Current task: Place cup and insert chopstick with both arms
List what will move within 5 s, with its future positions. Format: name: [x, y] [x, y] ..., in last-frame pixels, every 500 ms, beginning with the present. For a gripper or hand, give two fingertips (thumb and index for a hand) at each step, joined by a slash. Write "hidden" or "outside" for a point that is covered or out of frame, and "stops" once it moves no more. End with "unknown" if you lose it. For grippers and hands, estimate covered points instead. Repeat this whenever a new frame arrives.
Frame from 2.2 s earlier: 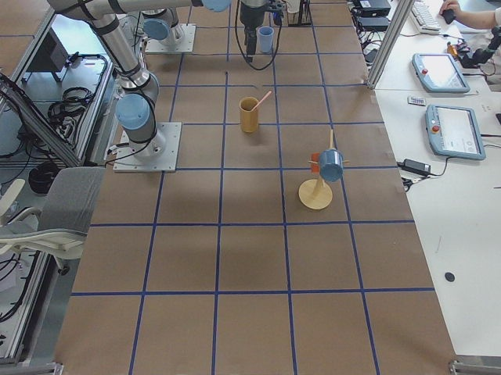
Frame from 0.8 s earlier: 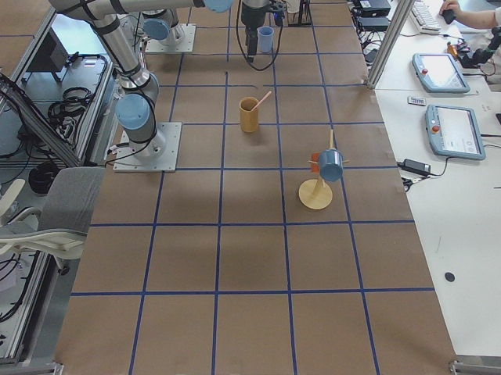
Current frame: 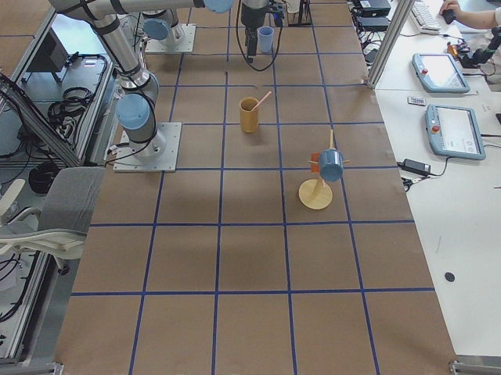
robot's left gripper: outside outside outside outside [264, 9]/[265, 19] [264, 28]/[265, 39] [264, 34]/[264, 43] [264, 40]/[264, 43] [266, 40]/[266, 41] [272, 44]/[272, 45] [266, 59]/[266, 59]
robot's right gripper: [248, 48]/[249, 63] [248, 47]/[249, 62] [248, 48]/[250, 63] [258, 50]/[260, 65] [269, 65]/[270, 80] [269, 78]/[268, 92] [268, 87]/[265, 101] [265, 93]/[262, 104] [266, 96]/[264, 103] stops

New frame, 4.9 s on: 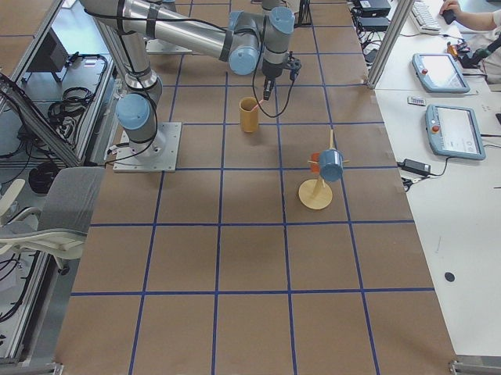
pink chopstick: [258, 104] [258, 104] [258, 101] [258, 89] [258, 76] [258, 67] [256, 56] [251, 56] stops
human hand: [446, 9]/[440, 13] [446, 9]/[440, 13] [446, 9]/[440, 13] [446, 9]/[440, 13] [446, 9]/[440, 13] [446, 9]/[440, 13] [447, 9]/[440, 13] [451, 10]/[445, 11] [455, 11]/[450, 9] stops
robot's left gripper: [269, 55]/[270, 56] [244, 72]/[245, 73] [235, 74]/[235, 75] [233, 72]/[235, 77] [240, 58]/[245, 69] [259, 22]/[261, 33] outside/[269, 1] outside stops
robot's right gripper: [267, 96]/[266, 101] [268, 96]/[268, 97] [272, 89]/[272, 91] [272, 76]/[272, 78] [273, 57]/[273, 59] [273, 53]/[272, 55] [267, 43]/[267, 44] [258, 44]/[257, 45] [253, 43]/[252, 44] [257, 41]/[256, 42] [258, 40]/[257, 41]

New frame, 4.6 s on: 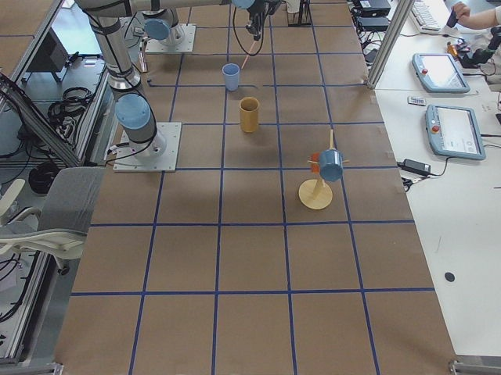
pink chopstick: [248, 55] [247, 55] [243, 55] [243, 52] [242, 55] [240, 61] [239, 68] stops
robot's right gripper: [258, 40]/[257, 41] [257, 40]/[256, 41] [253, 40]/[252, 41] [254, 37]/[253, 38] [251, 39]/[250, 40] [249, 44]/[248, 45] [248, 48]/[247, 49] [253, 42]/[246, 50] [259, 36]/[255, 48] [265, 46]/[265, 60] [262, 50]/[264, 64]

